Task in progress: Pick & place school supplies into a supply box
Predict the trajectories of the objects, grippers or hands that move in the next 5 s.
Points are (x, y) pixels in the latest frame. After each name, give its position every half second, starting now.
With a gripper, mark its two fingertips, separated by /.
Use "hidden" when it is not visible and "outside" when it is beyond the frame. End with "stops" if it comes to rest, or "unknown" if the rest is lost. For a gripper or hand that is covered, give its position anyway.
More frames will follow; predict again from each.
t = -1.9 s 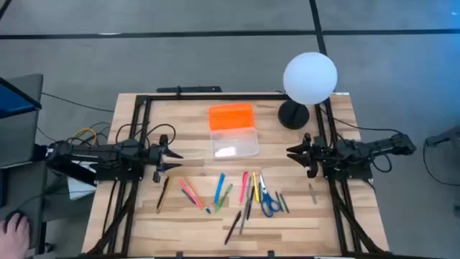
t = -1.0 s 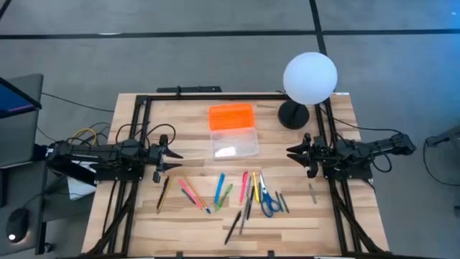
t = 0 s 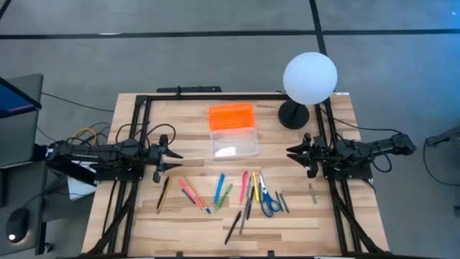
robot's left gripper: (184, 158)/(183, 165) (184, 158)/(183, 165) (183, 152)/(183, 157) (184, 154)/(183, 160) (183, 160)/(181, 166) (182, 169)/(180, 175) (182, 168)/(179, 174) (183, 165)/(182, 171) stops
robot's right gripper: (287, 155)/(286, 150) (287, 155)/(286, 150) (287, 154)/(286, 150) (291, 148)/(291, 143) (278, 161)/(277, 155) (257, 162)/(257, 156) (257, 169)/(258, 163) (277, 179)/(280, 175) (302, 186)/(307, 184) (312, 193)/(317, 192) (311, 192)/(317, 191)

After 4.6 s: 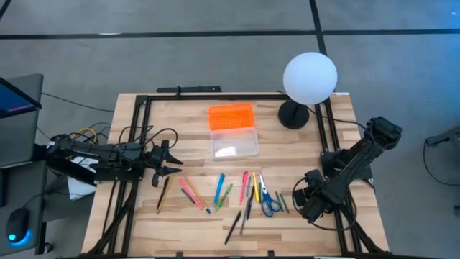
robot's right gripper: (312, 192)/(317, 191) (311, 193)/(316, 191) (311, 194)/(316, 193) (311, 196)/(314, 195) (309, 198)/(310, 198) (306, 200)/(307, 199) (305, 200)/(307, 198) (305, 197)/(305, 197) (290, 186)/(290, 186) (270, 174)/(270, 174) (245, 147)/(245, 147)

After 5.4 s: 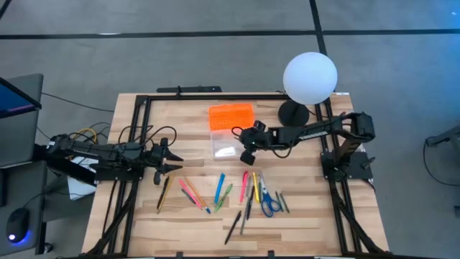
gray crayon: (251, 151) (247, 151) (244, 152) (241, 153) stops
robot's left gripper: (184, 161)/(183, 167) (184, 161)/(183, 167) (184, 166)/(184, 171) (186, 171)/(187, 176) (172, 179)/(175, 183) (162, 179)/(166, 184) (161, 180)/(165, 184) (161, 181)/(165, 186) (159, 186)/(163, 190) (162, 192)/(165, 194) (164, 189)/(165, 190)
robot's right gripper: (242, 142)/(242, 142) (242, 141)/(243, 138) (239, 151)/(239, 148) (243, 163)/(243, 159) (244, 169)/(244, 165) (244, 170)/(243, 166) (243, 171)/(243, 167) (243, 171)/(242, 167) (243, 171)/(242, 167) (243, 175)/(243, 171) (244, 175)/(243, 171)

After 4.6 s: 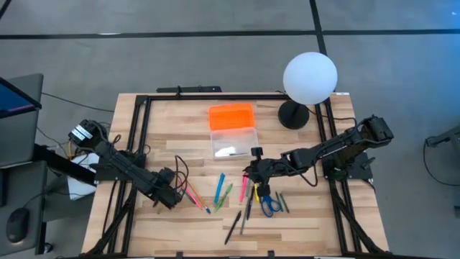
black pen: (162, 192) hidden hidden hidden hidden hidden hidden (230, 141) (231, 143) (234, 150) (234, 150)
robot's left gripper: (163, 192)/(165, 194) (165, 187)/(166, 188) (170, 178)/(171, 180) (172, 174)/(172, 175) (177, 171)/(177, 172) (197, 160)/(197, 160) (228, 143)/(228, 144) (234, 140)/(234, 141) (233, 137)/(234, 140) (230, 138)/(231, 144) (213, 145)/(213, 150)
robot's right gripper: (243, 175)/(243, 171) (244, 176)/(243, 172) (249, 184)/(248, 180) (252, 190)/(251, 186) (252, 190)/(251, 187) (254, 190)/(253, 186) (260, 188)/(260, 184) (266, 191)/(266, 188) (272, 188)/(273, 184) (278, 195)/(279, 191) (282, 200)/(284, 197)

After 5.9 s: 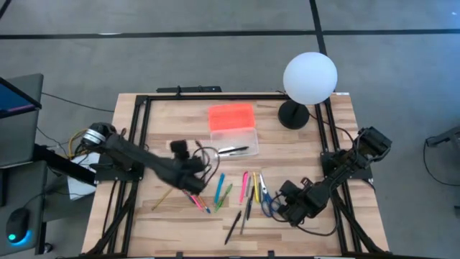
pink mechanical pencil: (190, 194) (190, 194) (190, 194) (190, 194) (190, 194) (190, 194) (190, 194) (190, 194) (190, 194) (196, 200) (199, 203)
robot's left gripper: (187, 154)/(188, 160) (178, 167)/(180, 172) (176, 167)/(179, 172) (176, 167)/(179, 171) (176, 167)/(179, 172) (175, 170)/(177, 175) (170, 180)/(172, 185) (167, 188)/(170, 192) (163, 190)/(166, 194) (164, 191)/(165, 192) (168, 186)/(168, 187)
robot's right gripper: (290, 196)/(290, 196) (289, 187)/(289, 187) (272, 173)/(272, 173) (240, 150)/(240, 150) (233, 139)/(233, 139) (229, 139)/(229, 137) (228, 148)/(228, 144) (229, 164)/(228, 160) (234, 176)/(233, 172) (251, 191)/(250, 186) (263, 200)/(262, 196)

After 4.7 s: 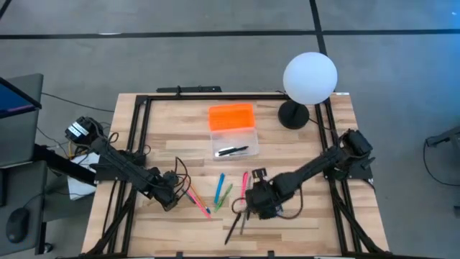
robot's left gripper: (165, 190)/(166, 190) (169, 182)/(169, 182) (170, 170)/(170, 170) (170, 162)/(170, 163) (159, 153)/(163, 160) (155, 156)/(162, 163) (157, 161)/(162, 166) (161, 166)/(165, 170) (165, 171)/(168, 175) (167, 177)/(167, 177) (174, 177)/(174, 177)
robot's right gripper: (256, 196)/(256, 191) (265, 205)/(266, 201) (271, 216)/(272, 211) (272, 213)/(273, 209) stops

